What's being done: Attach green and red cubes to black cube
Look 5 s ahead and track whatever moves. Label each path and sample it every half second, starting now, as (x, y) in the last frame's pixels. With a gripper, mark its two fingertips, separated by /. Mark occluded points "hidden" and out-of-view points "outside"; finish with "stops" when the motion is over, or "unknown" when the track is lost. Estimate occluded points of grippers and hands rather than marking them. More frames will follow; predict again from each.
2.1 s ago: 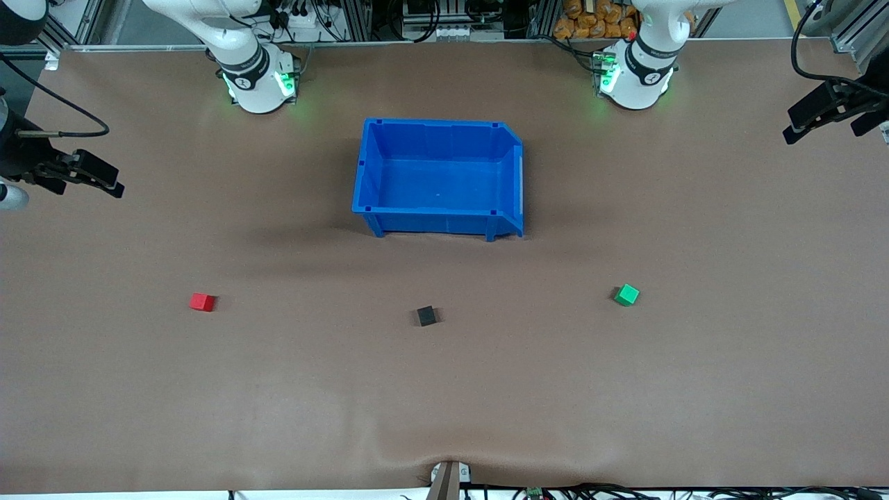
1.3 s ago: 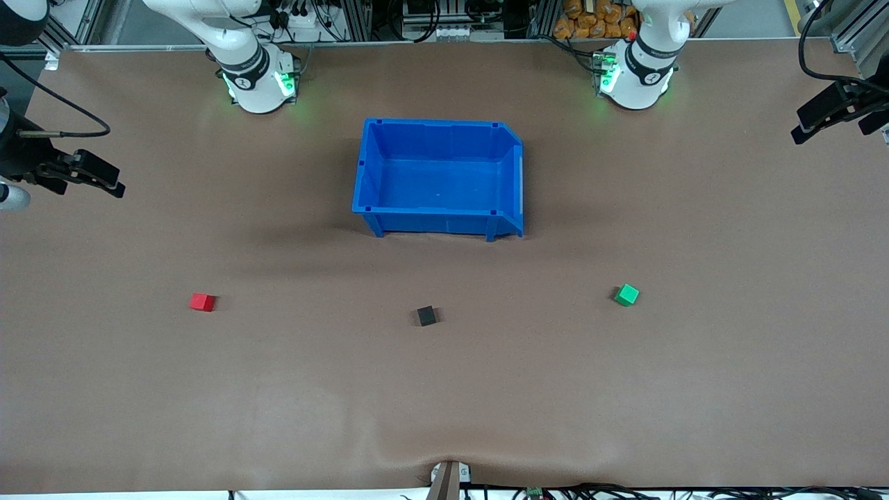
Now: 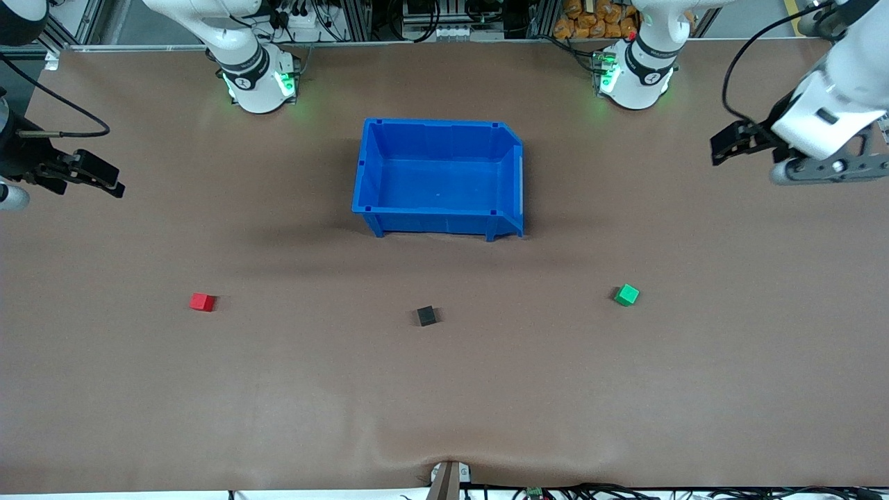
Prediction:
red cube: (203, 301) (203, 301) (203, 301) (203, 301) (203, 301) (203, 301) (203, 301) (203, 301) (207, 303) (217, 308) (228, 312)
robot's left gripper: (718, 166)/(775, 163) (668, 206)/(718, 207) (632, 239)/(678, 244) (616, 259)/(658, 270) (608, 274)/(646, 289) (609, 286)/(645, 305) (609, 295)/(644, 316) (607, 295)/(640, 316) (607, 293)/(639, 314) (612, 296)/(636, 311) (617, 300)/(630, 309)
robot's right gripper: (67, 189)/(120, 192) (71, 192)/(124, 194) (111, 243)/(158, 245) (153, 279)/(194, 281) (187, 301)/(224, 304) (191, 292)/(225, 297) (189, 291)/(222, 296) (186, 295)/(220, 298) (195, 296)/(215, 298) (196, 303)/(211, 302) (220, 315)/(236, 309)

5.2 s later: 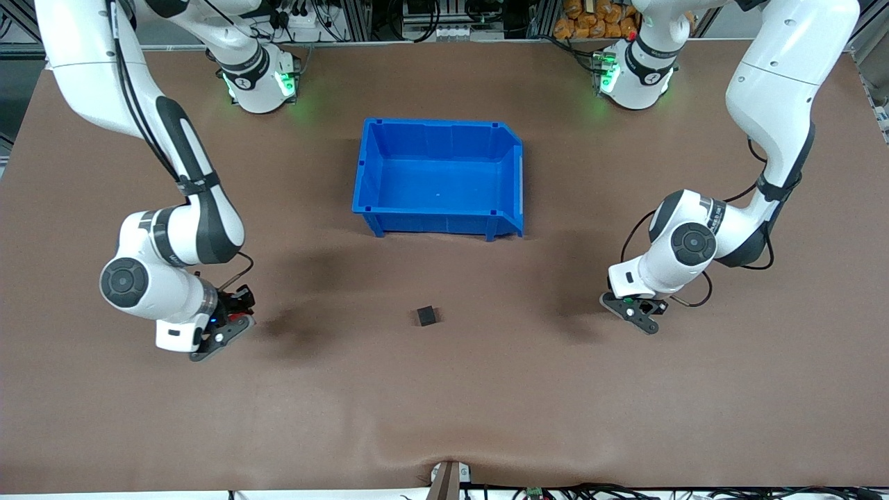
red cube: (232, 314) hidden hidden hidden (403, 319) (410, 319) (413, 321) (413, 321) hidden (410, 315) (410, 315)
green cube: (626, 296) (624, 304) (611, 315) (585, 313) (556, 311) (532, 310) (513, 303) (499, 297) (473, 295) (462, 306) (449, 318)
robot's left gripper: (618, 300)/(632, 309) (613, 308)/(629, 315) (604, 322)/(620, 323) (588, 326)/(602, 320) (562, 324)/(572, 313) (538, 319)/(543, 305) (522, 311)/(523, 296) (508, 304)/(508, 289) (472, 294)/(470, 279) (473, 312)/(471, 297) (457, 326)/(457, 311)
robot's right gripper: (234, 321)/(248, 311) (274, 326)/(283, 311) (340, 328)/(342, 311) (373, 329)/(373, 313) (387, 325)/(387, 310) (397, 326)/(397, 311) (401, 328)/(402, 313) (402, 328)/(403, 312) (403, 334)/(407, 298) (372, 349)/(384, 313) (270, 374)/(295, 336)

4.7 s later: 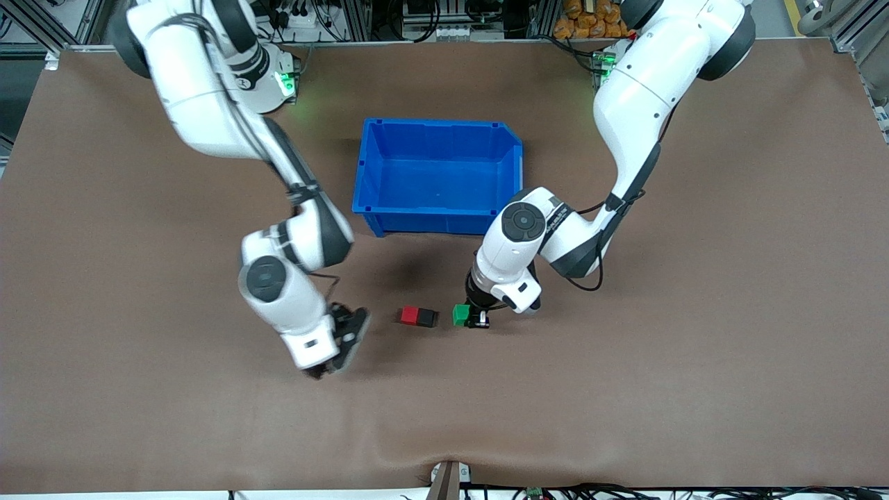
green cube: (461, 315) (440, 319) stops
robot's left gripper: (471, 321)/(469, 306) (451, 327)/(451, 312) (452, 335)/(453, 320) (455, 329)/(457, 314) (449, 326)/(451, 312) (448, 326)/(451, 311) (448, 325)/(450, 311) (445, 336)/(451, 302) (464, 350)/(472, 311) (542, 317)/(568, 279) (653, 262)/(696, 234)
robot's right gripper: (327, 370)/(346, 333) (223, 373)/(254, 335) (122, 361)/(167, 323) (67, 263)/(126, 245) (60, 198)/(115, 193) (68, 187)/(120, 189) (55, 182)/(106, 185) stops

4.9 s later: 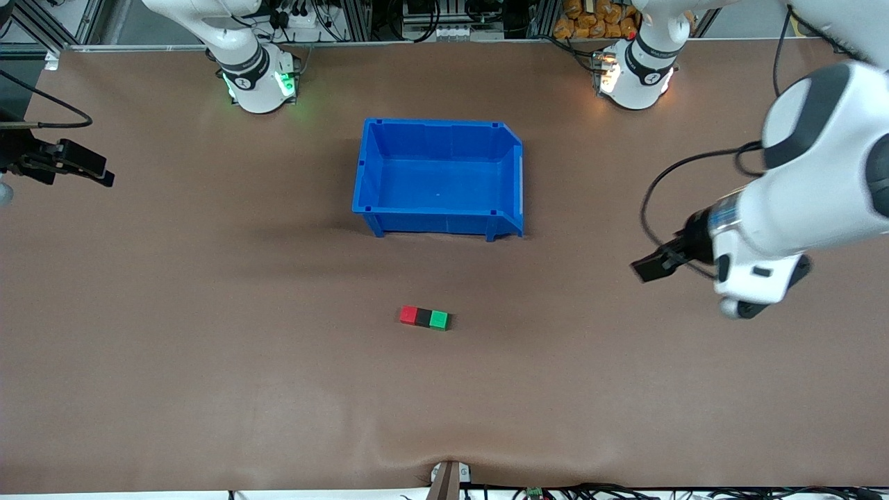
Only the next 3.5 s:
robot's left gripper: (640, 270)/(681, 240) (715, 211)/(770, 198) (720, 182)/(780, 177) (707, 191)/(766, 188) (719, 193)/(780, 190) (725, 198)/(787, 195) (742, 175)/(805, 171) (741, 154)/(803, 154)

